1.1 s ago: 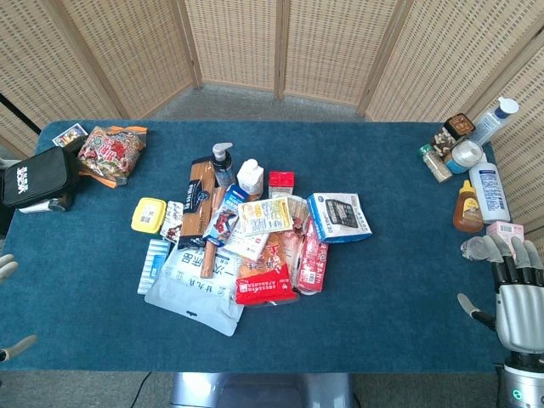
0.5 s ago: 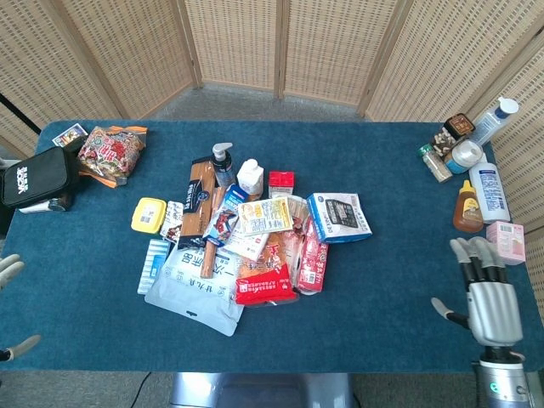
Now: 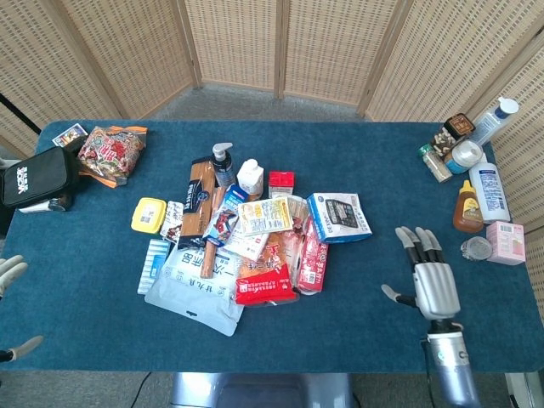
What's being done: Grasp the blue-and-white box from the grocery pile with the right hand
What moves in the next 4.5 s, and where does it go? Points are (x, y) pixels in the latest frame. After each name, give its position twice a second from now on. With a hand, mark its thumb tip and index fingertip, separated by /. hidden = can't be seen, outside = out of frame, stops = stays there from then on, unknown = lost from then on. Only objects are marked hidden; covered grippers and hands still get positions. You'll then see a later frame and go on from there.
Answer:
right robot hand: (382, 286)/(397, 229) (358, 273)/(369, 219) (343, 263)/(353, 210) (338, 253)/(348, 201) (337, 247)/(349, 196) (332, 246)/(345, 196) (329, 244)/(343, 199) (328, 246)/(343, 224) (334, 237)/(349, 219) (338, 222)/(353, 204)

